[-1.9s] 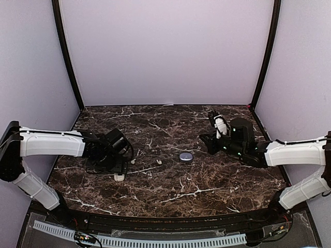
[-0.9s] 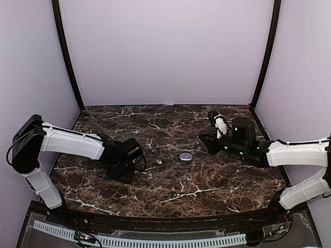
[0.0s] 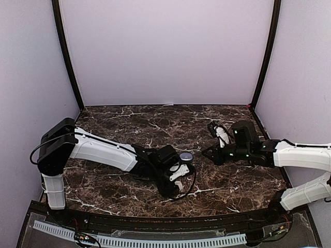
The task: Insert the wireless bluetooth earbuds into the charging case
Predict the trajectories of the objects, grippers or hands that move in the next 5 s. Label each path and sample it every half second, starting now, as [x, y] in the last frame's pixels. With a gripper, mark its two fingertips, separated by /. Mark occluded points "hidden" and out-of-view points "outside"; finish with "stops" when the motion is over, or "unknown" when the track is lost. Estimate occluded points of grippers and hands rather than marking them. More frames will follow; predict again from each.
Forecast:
white charging case: [178, 185] [176, 183] [174, 182] [173, 182] [172, 182] [171, 182] [171, 182] [171, 182] [170, 181] [170, 181] [167, 176]
robot's left gripper: [172, 182]/[177, 194] [169, 175]/[176, 191] [153, 173]/[163, 187] [150, 180]/[160, 189] [157, 181]/[169, 192] [161, 177]/[174, 190] [166, 178]/[175, 187] [161, 180]/[169, 191] [165, 178]/[172, 190] [164, 176]/[173, 194] [155, 168]/[161, 178]
robot's right gripper: [202, 153]/[204, 152] [195, 170]/[197, 169] [182, 175]/[185, 174] [174, 182]/[178, 179] [172, 182]/[177, 180] [181, 176]/[186, 176] [182, 177]/[186, 176] [177, 178]/[181, 178] [169, 181]/[172, 182] [169, 182]/[171, 182] [173, 171]/[175, 170]

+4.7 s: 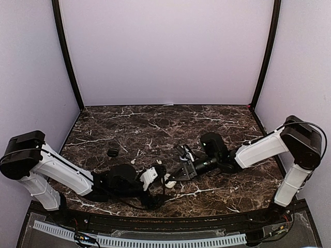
white charging case: [170, 181] [165, 173] [160, 166] [156, 160] [155, 162] [156, 164] [156, 167] [157, 169] [150, 166] [142, 160] [133, 150]
robot's left gripper: [160, 177]/[170, 196] [157, 169]/[159, 176] [157, 164]/[156, 170] [157, 163]/[156, 168] [157, 166]/[156, 169] [157, 166]/[156, 170] [156, 171]/[155, 174] [156, 174]/[155, 178] [154, 174]/[153, 178] [142, 164]/[141, 167] [133, 154]/[133, 157]
robot's right gripper: [170, 179]/[171, 179] [174, 162]/[175, 160] [162, 154]/[163, 151] [159, 161]/[160, 158] [158, 164]/[158, 160] [159, 164]/[161, 157] [169, 150]/[174, 144] [169, 157]/[173, 149] [167, 161]/[171, 152] [175, 153]/[182, 148] [186, 145]/[204, 136]

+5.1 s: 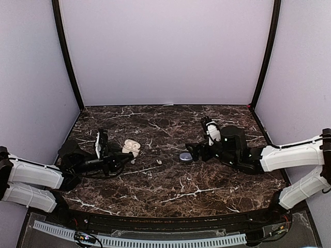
white charging case: [131, 148] [125, 143] [117, 138] [111, 136] [109, 136] [111, 137] [113, 140] [114, 141] [116, 140] [117, 140] [114, 134]
robot's left gripper: [131, 151]/[132, 155] [127, 147]/[129, 150] [115, 140]/[117, 142] [111, 140]/[113, 142] [110, 140]/[112, 141] [111, 142]/[113, 143] [115, 145]/[116, 147] [115, 145]/[116, 147] [114, 143]/[116, 145] [118, 144]/[120, 145] [114, 136]/[115, 138]
robot's right gripper: [186, 145]/[204, 136] [180, 155]/[196, 144] [147, 170]/[159, 157] [131, 169]/[144, 158] [130, 162]/[136, 157] [143, 165]/[145, 164] [152, 177]/[158, 171] [143, 174]/[150, 168] [143, 174]/[149, 167] [141, 174]/[147, 167] [139, 172]/[146, 165]

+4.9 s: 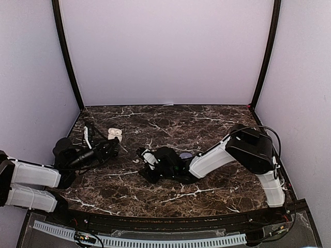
white charging case: [115, 135] [111, 132] [110, 133] [111, 134] [112, 135] [125, 148] [144, 164] [151, 173] [155, 175] stops
white earbud: [136, 161] [136, 161] [136, 161] [135, 161] [136, 162] hidden [167, 178] [169, 180] [165, 181] [163, 178] [160, 177]
robot's left gripper: [115, 139]/[117, 140] [111, 136]/[113, 137] [111, 137]/[113, 138] [111, 138]/[113, 139] [112, 139]/[114, 140] [120, 148]/[121, 150] [144, 168]/[143, 171] [150, 175]/[149, 180] [154, 176]/[154, 182] stops
robot's right gripper: [139, 172]/[146, 165] [135, 170]/[142, 161] [134, 165]/[139, 158] [135, 163]/[137, 161] [137, 163]/[138, 161] [155, 174]/[157, 172] [170, 179]/[171, 177] [172, 180]/[173, 178] [168, 181]/[169, 180] [165, 178]/[166, 177] [161, 177]/[162, 176]

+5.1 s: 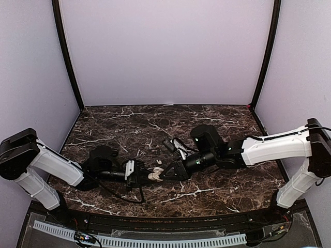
white charging case: [156, 174] [157, 176] [157, 178] [160, 177] [161, 173] [159, 172] [148, 163] [146, 160] [145, 159] [144, 158] [145, 163]
white earbud: [160, 177] [159, 178] [158, 180] [159, 180] [176, 198] [184, 208] [184, 208] [183, 207] [181, 204] [176, 200] [175, 201]
robot's left gripper: [156, 175]/[156, 181] [156, 177]/[156, 182] [156, 178]/[156, 184] [161, 180]/[161, 185] [163, 175]/[163, 180] [159, 175]/[160, 180] [148, 166]/[149, 171] [146, 163]/[147, 167] [145, 162]/[146, 166] [144, 161]/[145, 165] [145, 165]/[146, 169]
robot's right gripper: [161, 177]/[162, 176] [159, 178]/[161, 177] [158, 179]/[160, 178] [161, 180]/[164, 178] [160, 175]/[166, 172] [170, 178]/[175, 174] [192, 203]/[196, 196] [191, 208]/[195, 203] [178, 206]/[181, 202] [176, 206]/[182, 197] [177, 206]/[181, 198]

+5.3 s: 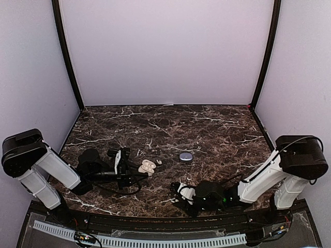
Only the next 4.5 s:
white charging case: [147, 167] [146, 169] [142, 185] [141, 187] [142, 184] [142, 183] [142, 183] [143, 180] [144, 177] [146, 174]
white earbud: [175, 201] [174, 201] [175, 202] [174, 199] [172, 195] [173, 193] [179, 195] [181, 193] [182, 191] [183, 190]
robot's left gripper: [146, 170]/[147, 174] [146, 173]/[146, 178] [142, 188]/[140, 194] [143, 184]/[142, 190] [143, 182]/[143, 188] [143, 181]/[142, 187] [143, 181]/[142, 187] [143, 181]/[142, 187] [143, 180]/[141, 184] [145, 178]/[143, 181]
robot's right gripper: [173, 205]/[176, 199] [173, 204]/[175, 201] [176, 204]/[177, 201] [179, 202]/[180, 199] [178, 199]/[180, 196] [172, 190]/[174, 188] [181, 190]/[184, 189] [180, 187]/[182, 185] [177, 185]/[178, 181] [177, 184]/[178, 179]

